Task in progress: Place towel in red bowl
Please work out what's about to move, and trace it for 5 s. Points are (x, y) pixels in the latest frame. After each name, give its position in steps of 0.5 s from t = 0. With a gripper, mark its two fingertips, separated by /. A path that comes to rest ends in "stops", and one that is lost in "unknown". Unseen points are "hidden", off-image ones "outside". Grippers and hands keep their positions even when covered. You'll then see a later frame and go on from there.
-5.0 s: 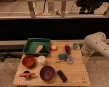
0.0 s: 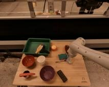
robot's right gripper: (71, 61)/(67, 51) (66, 57)/(64, 51) (61, 55)/(60, 54) (54, 55)/(54, 54) (55, 57)/(53, 52) (65, 59)/(62, 48) (73, 59)/(70, 49) (72, 61)/(69, 52) (70, 61)/(68, 53) (68, 59)/(68, 56) (68, 56)/(68, 55)

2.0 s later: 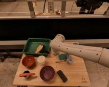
light blue towel: (70, 59) (70, 59) (70, 59) (70, 59) (70, 58) (70, 58) (69, 57) (66, 57) (62, 57) (58, 58) (54, 58)
robot's right gripper: (55, 57)/(53, 52) (65, 59)/(62, 48) (73, 59)/(70, 49) (72, 61)/(69, 52) (70, 61)/(68, 53) (68, 59)/(68, 56) (68, 56)/(68, 55) (66, 55)/(65, 54) (63, 55)/(62, 54) (57, 55)/(57, 54) (54, 55)/(53, 55)

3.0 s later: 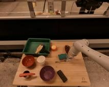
light blue towel: (69, 57) (66, 57) (62, 57) (58, 58) (54, 58) (50, 58) (46, 58) (43, 58) (39, 58) (35, 58) (31, 58)
robot's right gripper: (68, 56)/(68, 55) (66, 55)/(65, 54) (63, 55)/(62, 54) (57, 55)/(57, 54) (54, 55)/(53, 55) (49, 56)/(49, 55) (43, 56)/(43, 56) (38, 57)/(38, 56) (34, 58)/(34, 57) (31, 58)/(31, 58) (29, 58)/(29, 58)

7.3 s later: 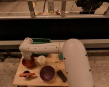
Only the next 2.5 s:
light blue towel: (27, 57) (27, 57) (27, 57) (28, 60) (28, 62) (28, 62)
robot's right gripper: (25, 57)/(25, 57) (25, 57)/(24, 57) (28, 59)/(21, 55) (30, 60)/(20, 55) stops

